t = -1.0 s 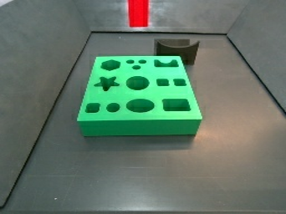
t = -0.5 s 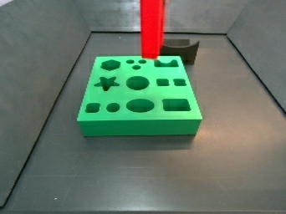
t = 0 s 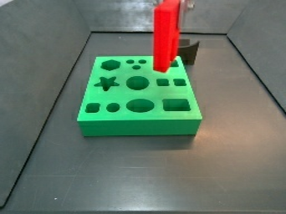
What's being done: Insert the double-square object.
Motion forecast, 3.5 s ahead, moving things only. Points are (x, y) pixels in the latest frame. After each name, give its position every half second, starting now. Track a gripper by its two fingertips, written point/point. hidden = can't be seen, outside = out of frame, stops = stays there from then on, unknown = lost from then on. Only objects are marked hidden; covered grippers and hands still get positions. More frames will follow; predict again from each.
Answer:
red double-square peg: (167, 34) (175, 50) (171, 54) (168, 58) (172, 60) (175, 62) (174, 71) (170, 80)
gripper: (182, 25)/(161, 22) (189, 44)/(173, 39) (185, 49)/(174, 42) (180, 57)/(174, 49) (185, 60)/(180, 52) (187, 60)/(183, 52) (184, 71)/(182, 62) (181, 83)/(179, 74)

